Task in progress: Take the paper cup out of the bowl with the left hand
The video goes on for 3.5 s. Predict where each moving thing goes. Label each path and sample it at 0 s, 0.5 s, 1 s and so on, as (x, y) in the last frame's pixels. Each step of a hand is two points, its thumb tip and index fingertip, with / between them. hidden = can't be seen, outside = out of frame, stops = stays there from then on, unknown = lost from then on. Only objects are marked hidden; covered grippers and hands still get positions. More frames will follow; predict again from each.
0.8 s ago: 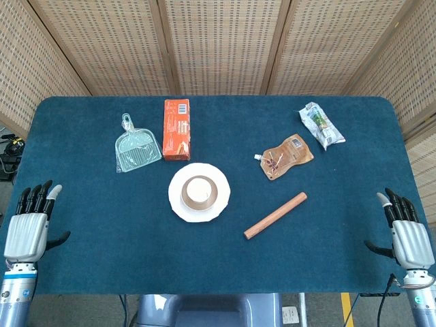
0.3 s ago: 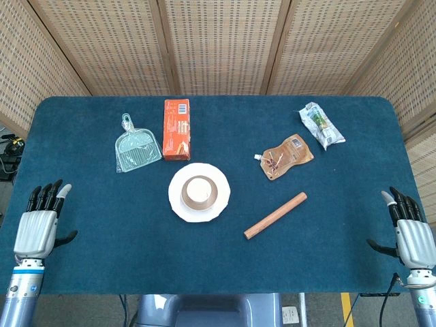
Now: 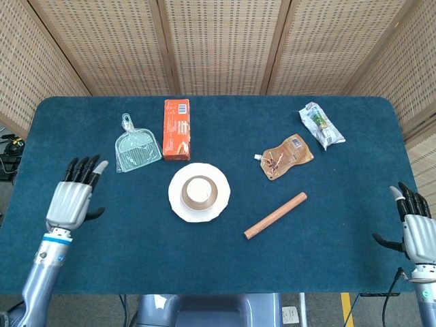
white paper cup: (199, 190) (199, 190) (199, 190) (200, 189) (176, 183) (143, 178) (138, 186) (138, 186)
left robot hand: (104, 209)/(106, 162) (155, 198)/(170, 159) (183, 199)/(202, 166) (190, 198)/(206, 171) (167, 191)/(179, 165) (134, 190)/(144, 160) (129, 200)/(137, 167) (116, 198)/(121, 153)
right robot hand: (373, 235)/(391, 187) (381, 232)/(402, 184) (386, 230)/(408, 184) (388, 230)/(410, 184) (384, 232)/(405, 185) (379, 234)/(398, 187) (375, 236)/(393, 189) (373, 237)/(390, 190)

